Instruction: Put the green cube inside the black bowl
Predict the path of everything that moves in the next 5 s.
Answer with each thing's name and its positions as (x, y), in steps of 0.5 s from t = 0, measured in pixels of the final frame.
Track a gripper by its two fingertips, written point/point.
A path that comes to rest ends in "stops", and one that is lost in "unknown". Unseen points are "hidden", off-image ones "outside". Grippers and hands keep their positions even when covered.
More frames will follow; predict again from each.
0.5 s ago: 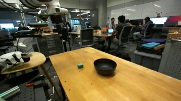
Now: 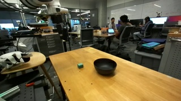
green cube: (80, 66) (80, 66) (80, 66) (80, 66) (80, 66) (80, 66) (80, 66) (81, 64) (84, 56) (90, 51) (98, 52)
gripper: (63, 39)/(62, 38) (68, 42)/(67, 41) (73, 48)/(71, 46) (78, 54)/(74, 52) (80, 61)/(76, 58) (82, 66)/(78, 62) (81, 68)/(78, 66) (81, 66)/(79, 64) (84, 58)/(82, 57) (91, 52)/(88, 51) (98, 54)/(96, 52)

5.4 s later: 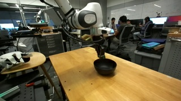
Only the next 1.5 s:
green cube: (102, 57) (105, 63) (105, 64) (104, 66)
gripper: (102, 59)/(99, 57) (104, 65)/(102, 62) (106, 65)/(102, 60) (102, 61)/(97, 56)

